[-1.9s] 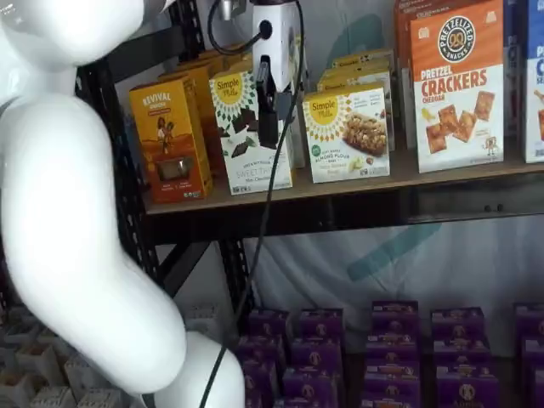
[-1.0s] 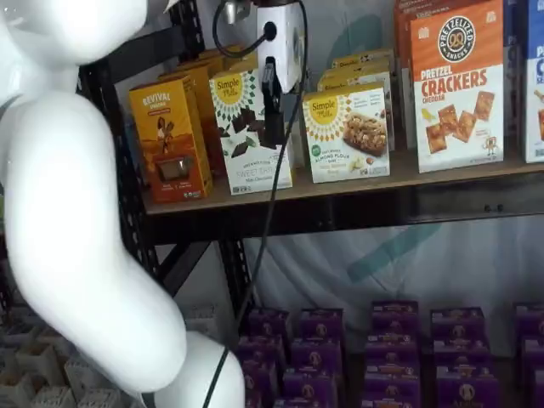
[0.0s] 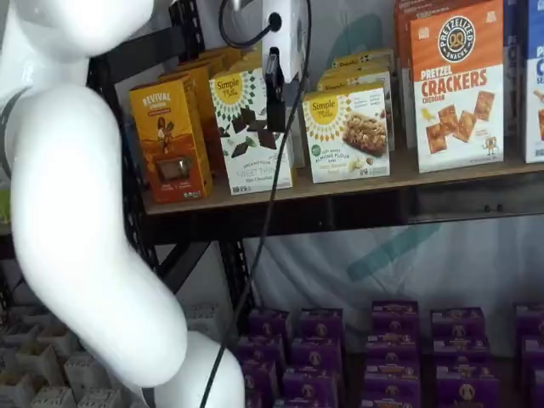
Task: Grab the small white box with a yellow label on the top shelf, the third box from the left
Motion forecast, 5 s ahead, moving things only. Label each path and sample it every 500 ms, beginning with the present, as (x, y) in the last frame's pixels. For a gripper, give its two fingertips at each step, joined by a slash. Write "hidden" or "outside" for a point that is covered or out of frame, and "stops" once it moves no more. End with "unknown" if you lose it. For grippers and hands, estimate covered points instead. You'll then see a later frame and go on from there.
gripper: (277, 130)/(289, 107) (280, 124)/(292, 101) (286, 123)/(297, 101) (290, 122)/(301, 100) (292, 122)/(303, 100) (294, 123)/(305, 101) (297, 123)/(307, 101) (298, 122)/(308, 100) (299, 118)/(310, 95) (298, 110)/(309, 87) (297, 104)/(307, 82)

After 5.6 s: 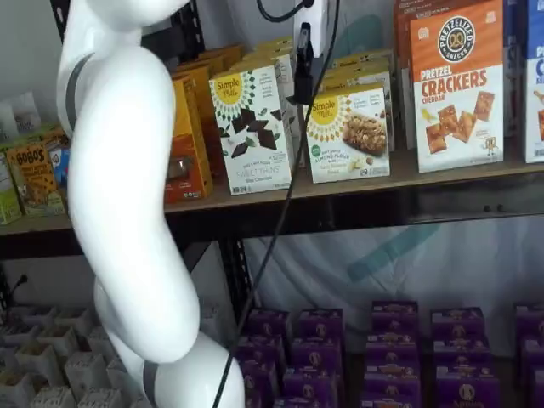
gripper: (303, 101)/(313, 79) (312, 101)/(321, 79) (322, 107)/(329, 87) (327, 113)/(333, 97) (326, 121)/(333, 106) (324, 125)/(331, 110) (322, 122)/(327, 111) (321, 122)/(326, 113) stops

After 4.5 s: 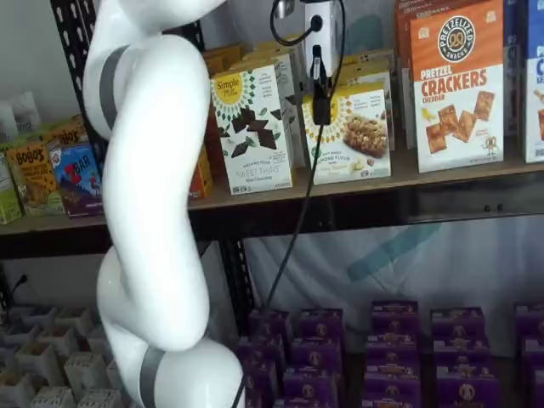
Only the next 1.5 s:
white and yellow almond flour bars box: (348, 133) (346, 133) (337, 137) (327, 147)
gripper: (323, 120)/(326, 114) (321, 120)/(324, 113) (310, 121)/(314, 115) (298, 130)/(302, 124)

